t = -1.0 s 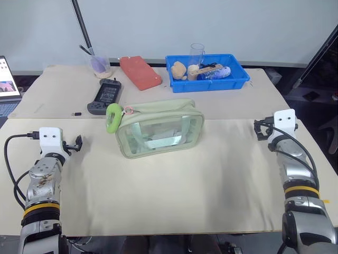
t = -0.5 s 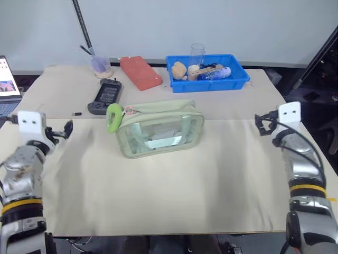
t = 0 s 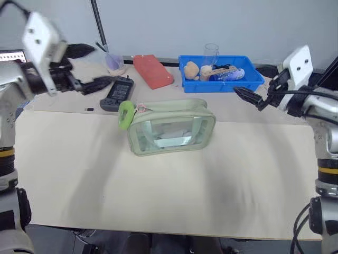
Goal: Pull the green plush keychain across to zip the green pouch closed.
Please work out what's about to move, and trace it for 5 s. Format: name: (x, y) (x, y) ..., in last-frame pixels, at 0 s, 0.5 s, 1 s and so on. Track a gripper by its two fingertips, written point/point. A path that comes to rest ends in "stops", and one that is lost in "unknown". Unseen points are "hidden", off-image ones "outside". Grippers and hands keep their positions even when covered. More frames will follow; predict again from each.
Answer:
green plush keychain: (126, 115) (125, 115) hidden hidden (132, 110) hidden hidden (129, 104) (130, 103) (135, 98) (153, 97)
left gripper: (116, 79)/(96, 49) (158, 131)/(157, 102) (160, 120)/(158, 114) (161, 126)/(161, 121) (183, 128)/(188, 89) (178, 131)/(181, 94) (147, 122)/(138, 96) (128, 117)/(114, 98) (127, 116)/(117, 102) (129, 110)/(127, 107) (142, 107)/(138, 95)
right gripper: (233, 88)/(256, 69) (196, 116)/(209, 89) (197, 119)/(210, 92) (216, 138)/(226, 112) (210, 140)/(219, 116) (210, 128)/(213, 124) stops

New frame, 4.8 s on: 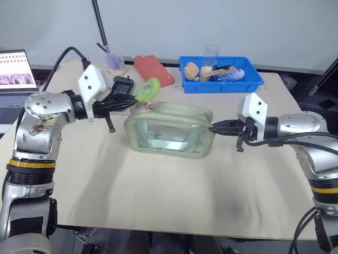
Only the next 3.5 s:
green plush keychain: (148, 91) (159, 105) (158, 106) (158, 108) (158, 110) (159, 111) (170, 102) (213, 102)
left gripper: (138, 101)/(136, 97) (147, 117)/(140, 92) (137, 130)/(130, 110) (136, 124)/(133, 122) (135, 125)/(133, 123) (135, 126)/(133, 123) (136, 123)/(133, 121) (136, 122)/(133, 120)
right gripper: (208, 129)/(211, 125) (208, 128)/(211, 124) (208, 128)/(211, 124) (209, 133)/(212, 120) (178, 120)/(184, 105) (155, 109)/(162, 97) (173, 99)/(176, 96) (217, 101)/(219, 99)

